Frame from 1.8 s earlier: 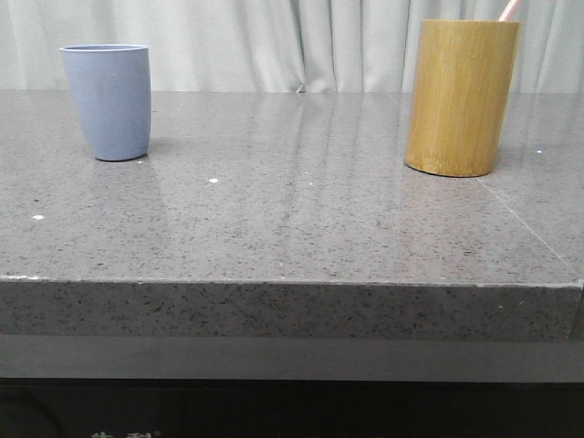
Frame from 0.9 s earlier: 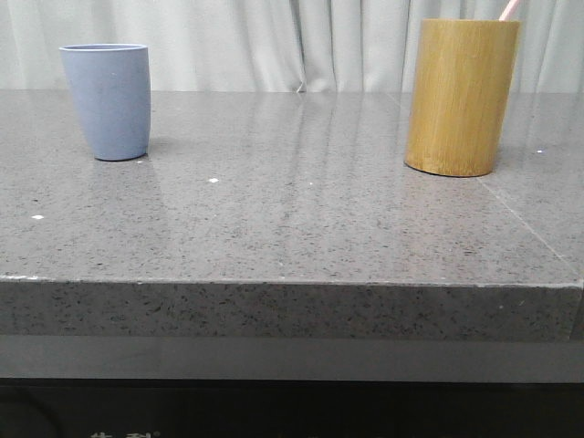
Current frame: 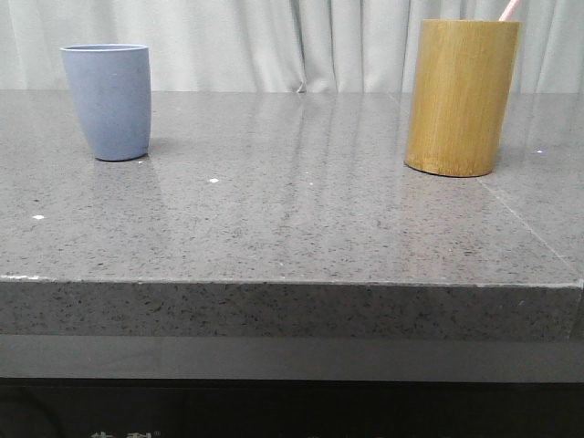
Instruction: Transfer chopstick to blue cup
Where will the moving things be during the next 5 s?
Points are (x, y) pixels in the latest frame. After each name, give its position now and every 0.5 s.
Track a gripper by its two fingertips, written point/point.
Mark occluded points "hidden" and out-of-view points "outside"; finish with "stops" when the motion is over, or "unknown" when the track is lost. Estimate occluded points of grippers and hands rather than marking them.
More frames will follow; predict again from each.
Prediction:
blue cup: (110, 102) (110, 102) (110, 102) (110, 102) (110, 102) (110, 102) (111, 102) (112, 101) (177, 93) (256, 83) (276, 92)
black gripper: outside outside outside outside outside outside (43, 46)/(93, 46) (68, 67)/(88, 64) (137, 61)/(153, 57) (216, 49)/(232, 45) (239, 56)/(255, 54)

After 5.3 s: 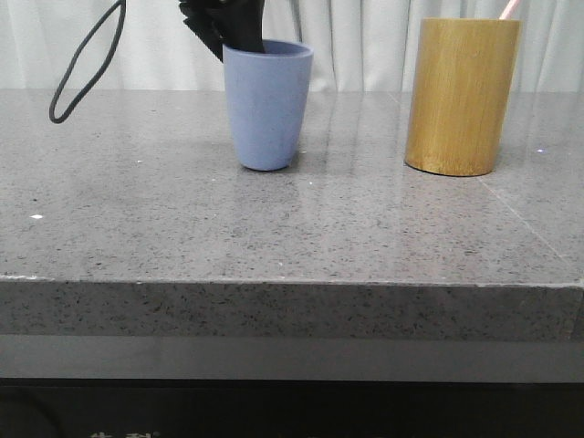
pink chopstick: (495, 35) (495, 35) (495, 35) (495, 35) (495, 35) (494, 34) (494, 32) (494, 14) hidden (274, 18) (281, 28)
black gripper: (232, 68)/(249, 67) (224, 47)/(273, 55) outside outside outside outside outside outside outside outside outside

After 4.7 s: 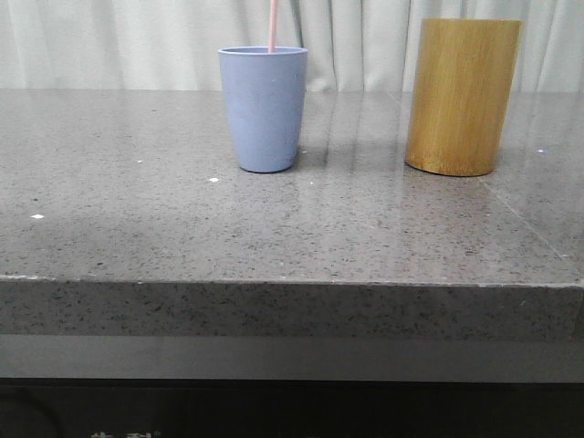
pink chopstick: (273, 24) (287, 31) (296, 34) (302, 36) stops

